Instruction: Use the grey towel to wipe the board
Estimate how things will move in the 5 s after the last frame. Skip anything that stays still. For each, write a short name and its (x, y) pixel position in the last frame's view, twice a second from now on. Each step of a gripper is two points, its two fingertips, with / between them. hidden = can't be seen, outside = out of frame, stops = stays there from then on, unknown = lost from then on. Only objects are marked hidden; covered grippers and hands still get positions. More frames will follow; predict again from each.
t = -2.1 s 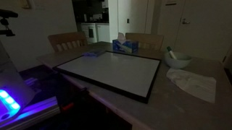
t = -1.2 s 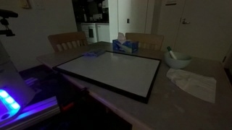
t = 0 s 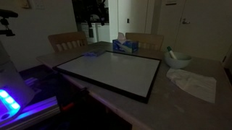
gripper: (103, 25)/(91, 27) (99, 34)/(87, 35) (100, 39)/(89, 39) (100, 41)/(89, 41) (97, 47)/(86, 47) (98, 51)/(88, 50) (99, 53)/(90, 53) (97, 53)/(94, 53) (97, 53)/(96, 53) stops

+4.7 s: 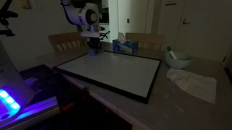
grey towel: (95, 52) (96, 53) (97, 54) (100, 54) (107, 54) (112, 55) (116, 55) (121, 56) (124, 57) (126, 57) (129, 58)
gripper: (96, 53)/(95, 53) (98, 54)/(97, 54) (97, 54)/(96, 54) (99, 54)/(98, 54) (107, 55)/(106, 55) (111, 55)/(110, 55) (113, 56)/(112, 56) (120, 57)/(119, 57) (125, 59)/(124, 59) (126, 58)/(124, 59) (130, 60)/(129, 60)

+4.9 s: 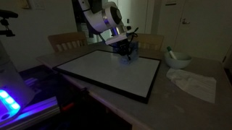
grey towel: (129, 58) (130, 59) (131, 59) (136, 60) (143, 61) (150, 63) (153, 65) (153, 66) (151, 69) (149, 71) (144, 70)
gripper: (129, 60)/(128, 60) (131, 60)/(129, 60) (131, 60)/(130, 60) (135, 61)/(134, 61) (143, 62)/(142, 62) (149, 64)/(148, 64) (153, 67)/(152, 67) (153, 68)/(152, 68) (153, 71)/(151, 71) (148, 73)/(147, 73) (144, 72)/(142, 72)

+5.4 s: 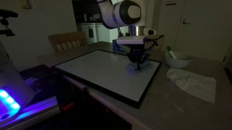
grey towel: (139, 67) (136, 66) (132, 64) (123, 62) (120, 62) (117, 60) (109, 58) (102, 57) (100, 56) (95, 55) (89, 54)
gripper: (138, 70)/(137, 69) (137, 69)/(136, 69) (132, 65)/(131, 65) (123, 64)/(121, 64) (119, 63)/(118, 63) (118, 63)/(117, 63) (109, 60)/(108, 60) (100, 59)/(99, 58) (99, 58)/(98, 58) (95, 57)/(94, 57) (89, 56)/(87, 56)

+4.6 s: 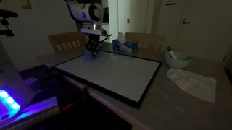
grey towel: (94, 55) (88, 54) (86, 54) (85, 54) (81, 55) (77, 56) (73, 58) (73, 58) (77, 59) (81, 60) (82, 60)
gripper: (93, 57)/(92, 57) (88, 56)/(87, 56) (87, 56)/(86, 56) (84, 56)/(83, 55) (81, 56)/(80, 56) (76, 56)/(75, 56) (73, 59)/(72, 59) (73, 59)/(72, 59) (76, 60)/(75, 60) (82, 61)/(81, 61) (82, 61)/(81, 61)

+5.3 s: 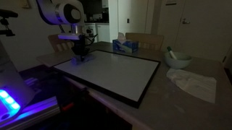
grey towel: (82, 60) (87, 61) (94, 64) (99, 66) (100, 66) (106, 69) (112, 72) (115, 72) (123, 75) (128, 78) (136, 83)
gripper: (83, 61)/(81, 61) (86, 62)/(85, 62) (94, 66)/(93, 66) (98, 68)/(97, 67) (99, 68)/(98, 67) (106, 71)/(104, 71) (111, 74)/(110, 73) (113, 74)/(111, 73) (123, 78)/(121, 78) (127, 79)/(125, 79) (137, 85)/(135, 85)

